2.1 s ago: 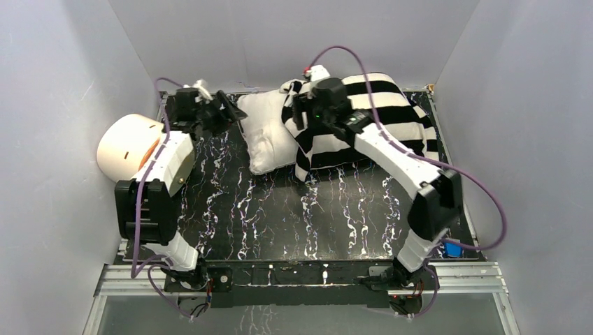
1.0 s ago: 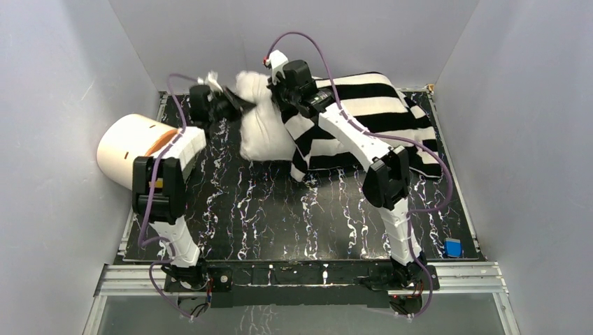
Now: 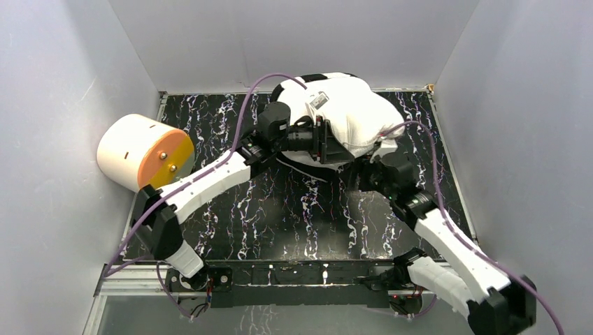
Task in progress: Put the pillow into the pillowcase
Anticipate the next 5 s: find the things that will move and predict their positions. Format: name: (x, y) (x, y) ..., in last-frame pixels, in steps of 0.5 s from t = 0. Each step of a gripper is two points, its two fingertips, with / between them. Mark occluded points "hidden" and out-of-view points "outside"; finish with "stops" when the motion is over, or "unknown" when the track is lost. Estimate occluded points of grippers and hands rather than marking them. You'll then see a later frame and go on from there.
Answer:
white pillow: (341, 118) (336, 145) (336, 168) (341, 184) (346, 197) (335, 183) (324, 172) (320, 171) (320, 172) (315, 165) (320, 157)
black-and-white striped pillowcase: (321, 122) (326, 127) (329, 131) (330, 136) (328, 140) (311, 134) (289, 138) (271, 154) (264, 152) (268, 134) (289, 119)
robot's left gripper: (348, 152)/(354, 156) (332, 158)/(334, 166) (314, 196)/(313, 206) (295, 168)/(309, 178) (303, 159)/(318, 171) (316, 163)/(317, 164) (312, 162)/(314, 163) (304, 146)/(319, 153) (320, 151)/(323, 153) (357, 148)/(359, 148) (339, 146)/(349, 148)
robot's right gripper: (340, 173)/(359, 173) (373, 162)/(396, 164) (385, 160)/(407, 162) (385, 182)/(410, 185) (381, 171)/(409, 171) (347, 191)/(354, 190) (340, 148)/(340, 148) (336, 162)/(357, 146) (335, 170)/(338, 167) (337, 154)/(337, 154) (334, 145)/(341, 146)

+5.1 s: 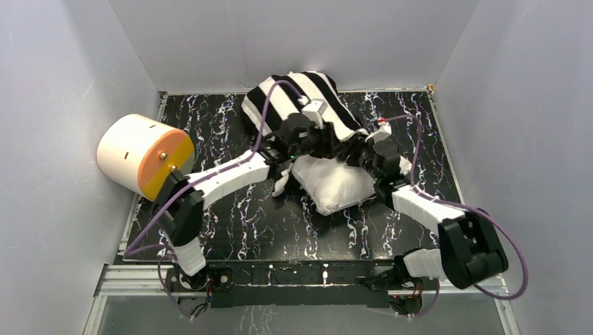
white pillow: (322, 155) (324, 150) (326, 145) (308, 139) (290, 137) (283, 137) (282, 138) (281, 140) (280, 141) (290, 136) (301, 131)
black-and-white striped pillowcase: (296, 116) (296, 114) (295, 112) (285, 110) (263, 113) (243, 116) (241, 116) (240, 116) (238, 116) (264, 104) (291, 93)
robot's left gripper: (334, 146)/(346, 148) (264, 174)/(284, 174) (286, 181)/(288, 181) (280, 182)/(281, 182) (269, 186)/(271, 186) (267, 188)/(279, 189) (270, 128)/(291, 133) (281, 112)/(299, 122) (270, 104)/(284, 111) (302, 122)/(304, 123) (319, 138)/(320, 139)
robot's right gripper: (333, 144)/(342, 146) (317, 167)/(338, 154) (308, 165)/(312, 161) (290, 134)/(290, 134) (271, 129)/(271, 129) (280, 148)/(298, 135) (328, 144)/(347, 148) (326, 148)/(339, 155) (325, 151)/(336, 157) (307, 154)/(313, 158) (290, 150)/(292, 150)

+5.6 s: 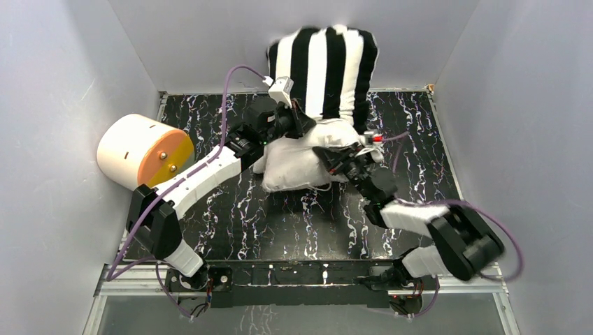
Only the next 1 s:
white pillow: (313, 125) (319, 163) (326, 201)
black-and-white striped pillowcase: (322, 80) (320, 111) (319, 142)
robot's left gripper: (315, 124)/(317, 124) (348, 166)/(350, 166) (322, 152)/(324, 153)
robot's right gripper: (316, 144)/(317, 144) (338, 129)/(338, 129) (343, 153)/(365, 151)

